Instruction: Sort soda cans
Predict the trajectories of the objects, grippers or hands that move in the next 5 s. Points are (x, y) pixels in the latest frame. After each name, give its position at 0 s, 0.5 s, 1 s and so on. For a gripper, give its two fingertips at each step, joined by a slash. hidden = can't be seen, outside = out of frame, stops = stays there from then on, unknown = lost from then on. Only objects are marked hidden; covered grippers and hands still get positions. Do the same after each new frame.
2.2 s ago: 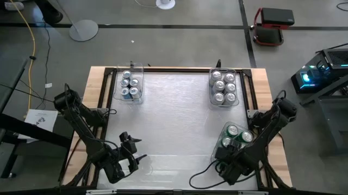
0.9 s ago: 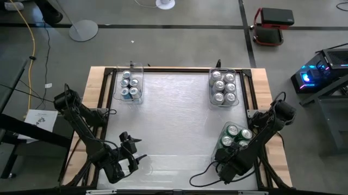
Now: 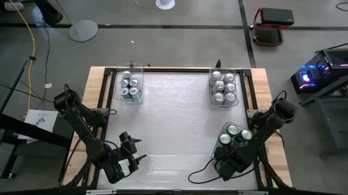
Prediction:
clear plastic bin: (231, 147) (231, 147) (231, 147) (231, 147) (231, 147) (231, 147) (231, 147) (231, 147) (233, 148) (236, 150) (238, 151)
green soda can: (224, 141) (224, 141) (225, 142) (226, 142) (226, 142) (225, 142) (226, 142) (226, 142) (227, 143) (229, 144) (231, 145)
robot's left gripper: (142, 141)/(146, 154) (142, 141)/(147, 154) (142, 141)/(147, 154) (142, 141)/(147, 154) (142, 141)/(147, 154) (142, 140)/(146, 154) (143, 139)/(148, 153) (151, 142)/(154, 156) (157, 143)/(159, 158) stops
robot's right gripper: (224, 165)/(228, 154) (223, 162)/(226, 154) (225, 159)/(228, 153) (230, 166)/(234, 156) (228, 166)/(232, 155) (229, 164)/(231, 152) (231, 166)/(224, 154) (225, 164)/(219, 153) (223, 167)/(217, 155) (228, 168)/(222, 156) (233, 172)/(229, 160)

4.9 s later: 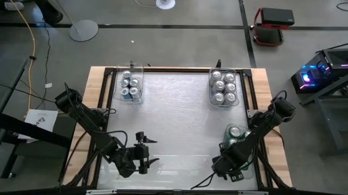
robot's left gripper: (158, 142)/(159, 158) (158, 142)/(159, 158) (158, 142)/(159, 158) (158, 142)/(159, 158) (158, 142)/(159, 158) (158, 142)/(159, 158) (166, 148)/(166, 163) (172, 148)/(171, 163) stops
robot's right gripper: (232, 171)/(228, 159) (238, 171)/(232, 159) (237, 166)/(234, 161) (238, 168)/(238, 166) (236, 164)/(236, 164) (250, 169)/(251, 166) (246, 170)/(250, 161) (242, 168)/(242, 157) (242, 167)/(244, 157) (240, 168)/(242, 155) (241, 168)/(240, 154)

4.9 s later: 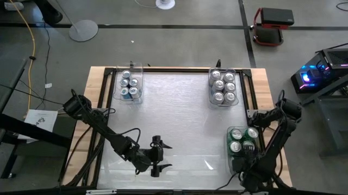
robot's right gripper: (240, 168)/(240, 154) (241, 168)/(240, 155) (236, 167)/(239, 155) (239, 169)/(249, 162) (243, 171)/(256, 168) (242, 168)/(253, 164) stops

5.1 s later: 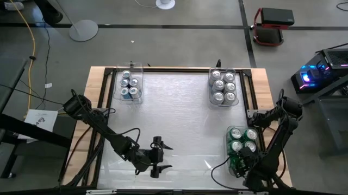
green soda can: (239, 162) (238, 161) (233, 161) (230, 160) (231, 160) (229, 160) (228, 159) (229, 159) (233, 161) stops
robot's left gripper: (173, 150)/(172, 165) (173, 150)/(172, 165) (173, 150)/(172, 165) (173, 150)/(172, 165) (173, 150)/(172, 165) (173, 151)/(172, 167) (200, 153)/(196, 166) (218, 161)/(217, 166) (226, 161)/(225, 165) (221, 157)/(221, 161) (181, 151)/(181, 153)
robot's right gripper: (242, 168)/(253, 163) (240, 167)/(250, 161) (236, 167)/(246, 161) (227, 167)/(236, 161) (216, 163)/(224, 155) (212, 173)/(217, 161) (201, 188)/(202, 171) (202, 190)/(203, 171) (205, 192)/(205, 173) (205, 189)/(206, 170) (205, 163)/(211, 149)

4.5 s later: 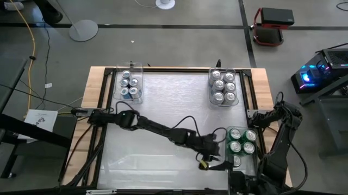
robot's left gripper: (221, 157)/(221, 161) (181, 151)/(181, 153) (148, 132)/(148, 134) (130, 106)/(130, 108) (137, 104)/(137, 104) (128, 95)/(128, 95) (129, 103)/(129, 103) (136, 109)/(136, 109) stops
robot's right gripper: (205, 189)/(206, 170) (205, 163)/(211, 149) (171, 139)/(174, 129) (180, 122)/(179, 118) (201, 112)/(201, 109) (217, 107)/(216, 104) (220, 115)/(219, 113) (221, 122)/(220, 120) (219, 127)/(218, 125) stops

